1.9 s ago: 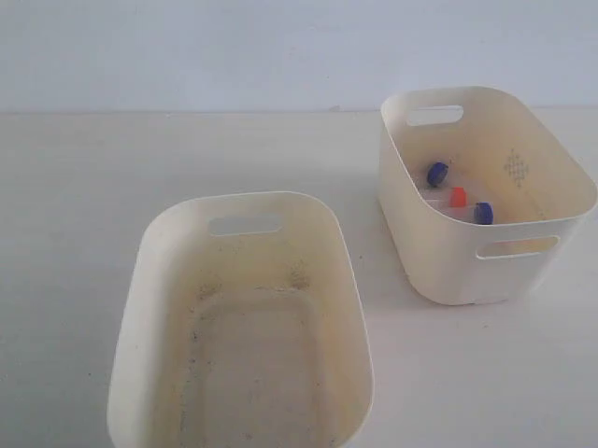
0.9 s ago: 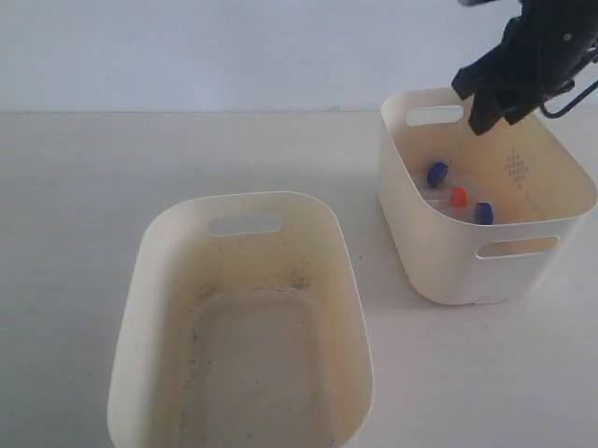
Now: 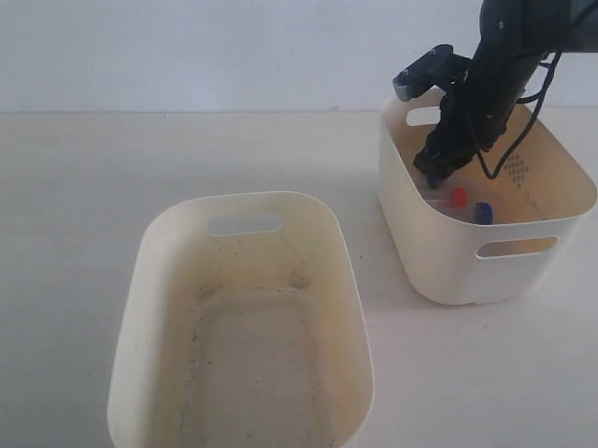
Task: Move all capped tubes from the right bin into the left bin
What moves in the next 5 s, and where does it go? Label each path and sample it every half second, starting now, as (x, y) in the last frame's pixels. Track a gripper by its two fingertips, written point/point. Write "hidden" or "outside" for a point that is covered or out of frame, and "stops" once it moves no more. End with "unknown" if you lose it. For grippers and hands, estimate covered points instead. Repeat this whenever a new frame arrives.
clear tube with blue cap: (422, 172) hidden hidden (467, 172) (489, 116) (335, 229) (257, 321) (272, 335) (294, 330) (307, 327) (307, 327)
clear tube with blue cap: (460, 216) (460, 216) (464, 235) (465, 243) stops
robot's right gripper: (440, 173)/(463, 153) (440, 186)/(462, 166) (442, 198)/(463, 178) (445, 194)/(460, 181) (481, 97)/(506, 84) (279, 169)/(308, 168) (248, 156)/(276, 148) (423, 142)/(444, 136) (443, 165)/(457, 155) (429, 183)/(440, 172) (429, 211)/(447, 190)

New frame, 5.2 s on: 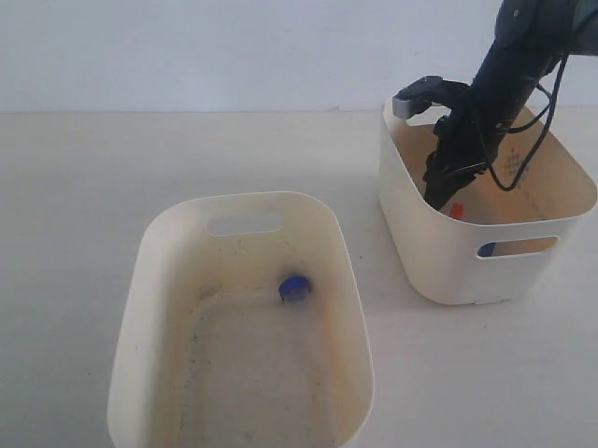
clear tube with orange cap: (436, 208) (436, 208) (446, 188) (454, 109) (386, 106) (273, 280) (235, 352) (248, 354) stops
clear tube with blue cap: (465, 243) (465, 243) (466, 242) (473, 237) (480, 226) (481, 223) stops
robot's right gripper: (430, 206)/(442, 194) (428, 220)/(442, 208) (438, 208)/(453, 197) (466, 119)/(487, 107) (330, 124)/(358, 125) (217, 297)/(273, 275) (358, 151)/(376, 141) (457, 173)/(463, 166) (450, 220)/(461, 192) (446, 229)/(458, 199) (449, 228)/(457, 212)

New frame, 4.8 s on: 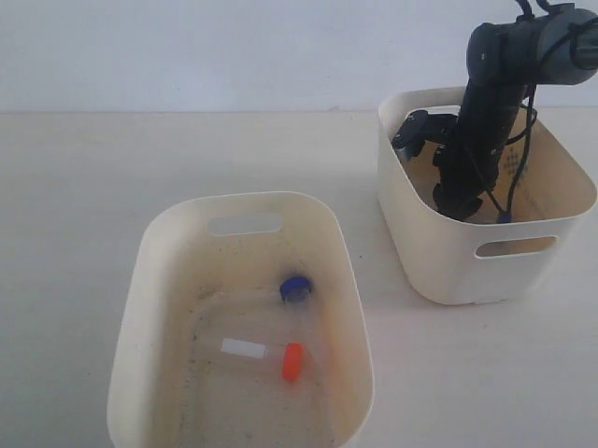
clear tube with orange cap: (249, 355) (249, 355) (249, 355) (249, 355) (249, 355) (247, 370) (242, 400) stops
clear tube with blue cap: (481, 221) (490, 200) (481, 115) (354, 141) (273, 192) (246, 276) (206, 338) stops
robot's right gripper: (447, 231)/(457, 210) (456, 207)/(466, 191) (465, 84)/(487, 71) (308, 7)/(335, 20) (203, 184)/(237, 184) (210, 234)/(274, 229) (221, 225)/(281, 212) (266, 203)/(320, 180) (411, 103)/(452, 99) (390, 176)/(426, 180) (409, 181)/(442, 189)

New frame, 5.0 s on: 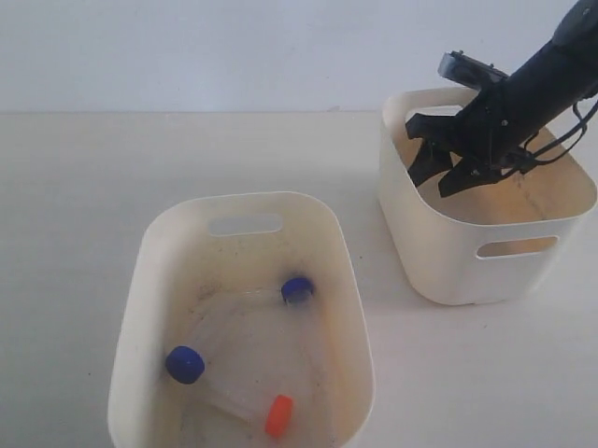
clear tube with orange cap: hidden hidden hidden (406, 211) (414, 196) (424, 177) (458, 116) (396, 117) (269, 200) (252, 338) (261, 340)
cream bin with checkered mark: (484, 194) (484, 194) (477, 195) (469, 192) (474, 193) (482, 196) stops
robot's right gripper: (409, 181)/(442, 189) (399, 196)/(432, 206) (383, 198)/(427, 205) (395, 204)/(415, 209) (409, 196)/(429, 198) (415, 170)/(436, 174) (445, 88)/(468, 94) (430, 19)/(457, 33) (249, 155)/(283, 162) (212, 224)/(236, 224) (223, 138)/(224, 138)

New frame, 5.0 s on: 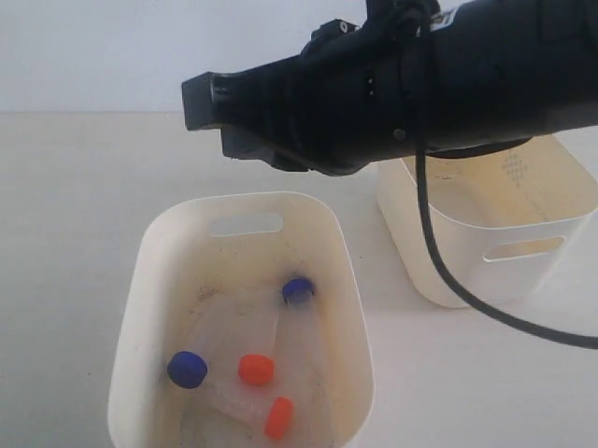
robot's right gripper: (223, 138)/(224, 138) (233, 137)/(233, 137) (348, 151)/(348, 151) outside outside outside outside outside stops

